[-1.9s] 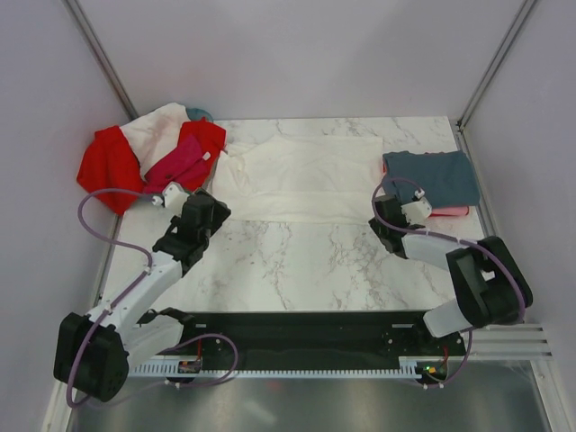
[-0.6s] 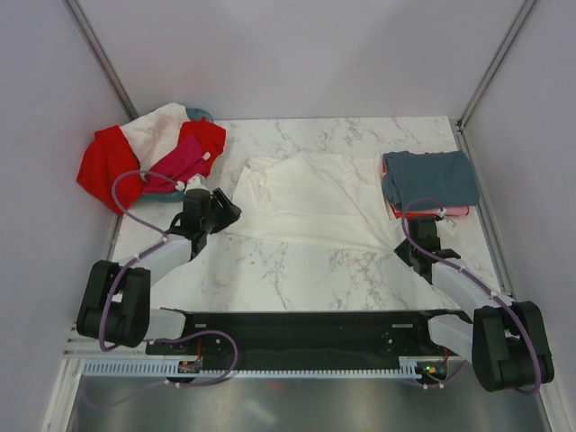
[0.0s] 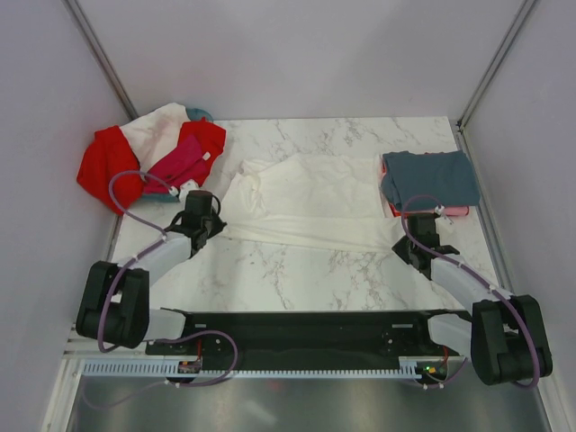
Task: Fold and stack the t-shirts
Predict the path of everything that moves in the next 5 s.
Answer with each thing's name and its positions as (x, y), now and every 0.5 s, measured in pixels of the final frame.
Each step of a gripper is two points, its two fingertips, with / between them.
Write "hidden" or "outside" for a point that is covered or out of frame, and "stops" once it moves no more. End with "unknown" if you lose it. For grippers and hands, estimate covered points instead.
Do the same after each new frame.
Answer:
robot's left gripper: (218, 222)/(218, 222) (195, 240)/(210, 228) (200, 239)/(211, 227) (211, 226)/(219, 217) (216, 217)/(216, 217) (195, 210)/(196, 209) (192, 235)/(204, 220) (206, 237)/(219, 224) (211, 213)/(221, 204) (221, 202)/(221, 202) (234, 196)/(234, 196)

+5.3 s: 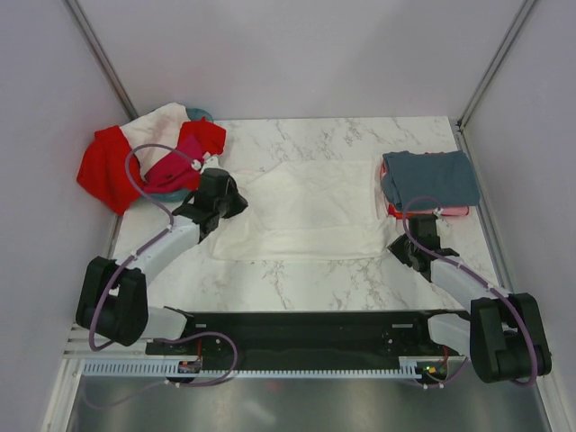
robot's left gripper: (246, 202)/(246, 202) (260, 234)/(260, 234) (285, 243)/(285, 243) (251, 226)/(268, 218) (246, 227)/(262, 225) (233, 248)/(233, 248) (205, 247)/(205, 247) (182, 264)/(192, 244) (188, 262)/(200, 245) (227, 234)/(247, 229) (251, 245)/(266, 247)

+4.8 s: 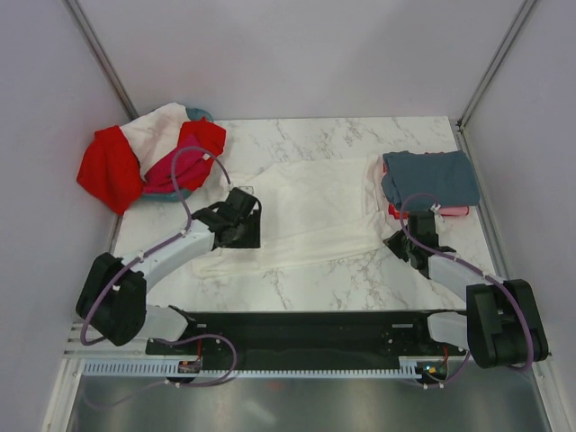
white t-shirt with robot print: (297, 215) (297, 215) (297, 215) (294, 214) (293, 215) (293, 215) (293, 215) (298, 214) (290, 176) (288, 145) (289, 160)
robot's left gripper: (241, 243)/(257, 243) (249, 248)/(260, 249) (252, 251)/(252, 251) (218, 208)/(218, 208) (188, 225)/(208, 207) (196, 266)/(207, 247) (207, 278)/(211, 263) (206, 264)/(206, 264) (185, 185)/(185, 185) (123, 118)/(123, 118) (176, 124)/(176, 124)
robot's right gripper: (385, 242)/(385, 242) (385, 242)/(385, 242) (385, 242)/(385, 242) (385, 242)/(385, 242) (386, 243)/(386, 243) (386, 243)/(386, 243) (386, 245)/(386, 245) (387, 249)/(387, 249) (401, 177)/(401, 177) (467, 103)/(467, 103) (420, 112)/(420, 112)

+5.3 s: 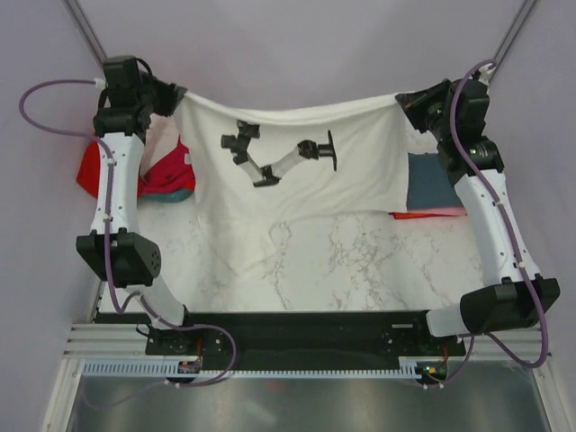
white t-shirt with robot print: (290, 168) (284, 114) (292, 175) (292, 188) (292, 195) (294, 191) (297, 186) (300, 184) (297, 179) (301, 165) (301, 189)
folded slate-blue t-shirt: (431, 179) (431, 179) (431, 179) (431, 179) (431, 179) (433, 180) (440, 180) (451, 181) stops
folded pink t-shirt: (427, 186) (427, 186) (427, 186) (427, 186) (427, 186) (429, 186) (435, 187) (447, 187) stops
folded red t-shirt: (425, 187) (425, 187) (425, 187) (425, 187) (425, 187) (427, 187) (433, 187) (443, 187) (442, 187) (442, 187) hidden
robot's left gripper: (183, 89)/(183, 89) (183, 85)/(183, 85) (210, 201)/(210, 201) (212, 229)/(212, 229) (213, 244)/(213, 244) (219, 244)/(219, 244) (240, 236)/(240, 236) (236, 229)/(236, 229) (229, 197)/(229, 197) (181, 138)/(181, 138) (146, 109)/(146, 109)
robot's right gripper: (401, 96)/(401, 96) (397, 102)/(397, 102) (379, 207)/(379, 207) (390, 234)/(390, 234) (378, 223)/(378, 223) (367, 200)/(367, 200) (395, 197)/(395, 197) (388, 202)/(388, 202) (374, 202)/(374, 202) (422, 146)/(422, 146) (472, 123)/(472, 123)

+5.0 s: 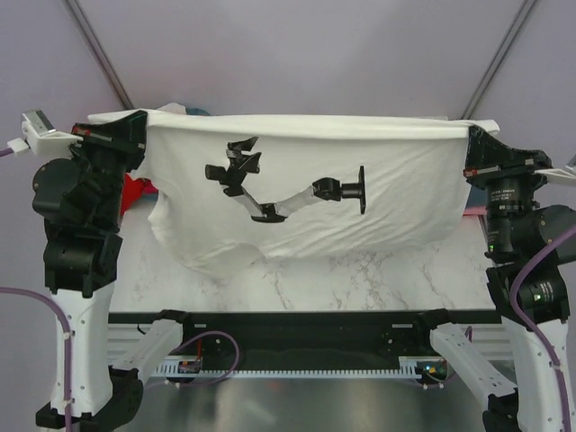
white t-shirt with robot print: (301, 187) (294, 149) (298, 94) (306, 151) (308, 182) (307, 196) (305, 207) stops
robot's left gripper: (144, 110)/(144, 110) (193, 83)/(193, 83) (185, 25)/(185, 25) (222, 164)/(222, 164) (224, 204)/(224, 204) (217, 243)/(217, 243) (208, 265)/(219, 250) (193, 223)/(215, 207) (206, 222)/(219, 213) (201, 219)/(214, 209) (198, 218)/(212, 206)
robot's right gripper: (475, 124)/(475, 124) (424, 96)/(424, 96) (417, 86)/(417, 86) (391, 183)/(391, 183) (396, 222)/(396, 222) (403, 247)/(403, 247) (410, 244)/(420, 257) (404, 218)/(414, 225) (324, 208)/(330, 209) (315, 216)/(318, 216) (307, 215)/(315, 215)

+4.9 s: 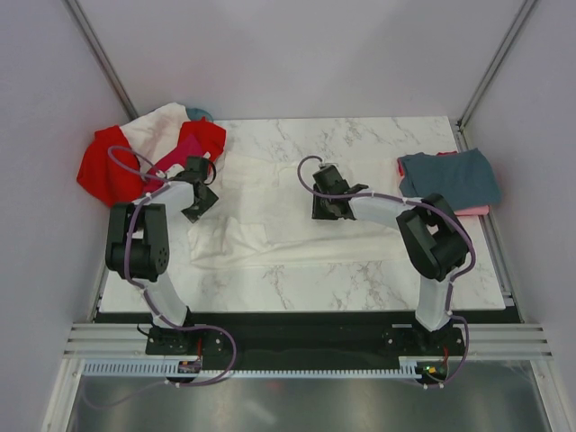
robot's left gripper: (197, 217)/(209, 206) (200, 213)/(214, 200) (202, 223)/(215, 212) (206, 219)/(218, 208) (209, 218)/(219, 209) (213, 225)/(221, 218) (213, 223)/(222, 215) (217, 219)/(220, 216) (217, 214)/(217, 214) (214, 208)/(214, 208) (214, 199)/(214, 199)
robot's right gripper: (314, 215)/(321, 216) (274, 212)/(279, 211) (259, 225)/(265, 225) (259, 225)/(265, 225) (262, 224)/(262, 224) (264, 223)/(264, 223) (264, 224)/(264, 224) (263, 223)/(263, 223) (265, 220)/(265, 220) (269, 215)/(269, 215) (272, 214)/(272, 214)

